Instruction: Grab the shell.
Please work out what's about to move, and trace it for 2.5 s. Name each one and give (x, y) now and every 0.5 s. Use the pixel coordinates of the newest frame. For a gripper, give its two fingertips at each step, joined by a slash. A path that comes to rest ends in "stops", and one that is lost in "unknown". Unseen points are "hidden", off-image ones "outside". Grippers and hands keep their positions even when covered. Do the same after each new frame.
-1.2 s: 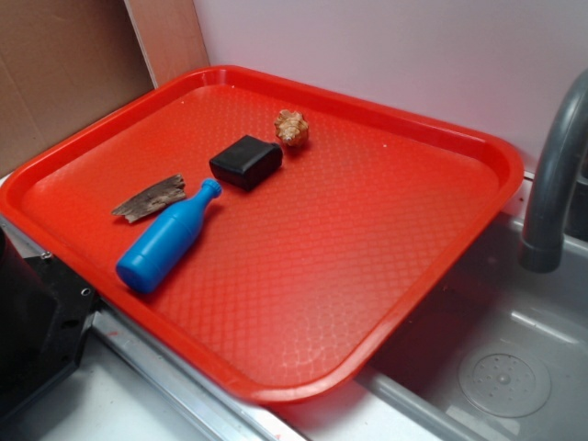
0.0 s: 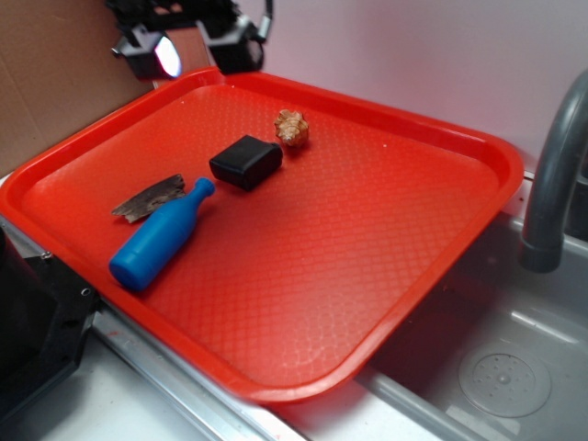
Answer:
tan spiky seashell: (291, 128) (291, 128) (291, 128) (291, 128) (292, 127) (281, 116)
robot's right gripper: (168, 81)/(233, 73) (248, 109)/(312, 108) (249, 109)/(314, 108) (261, 123)/(322, 123) (272, 142)/(330, 144) (268, 142)/(315, 142)

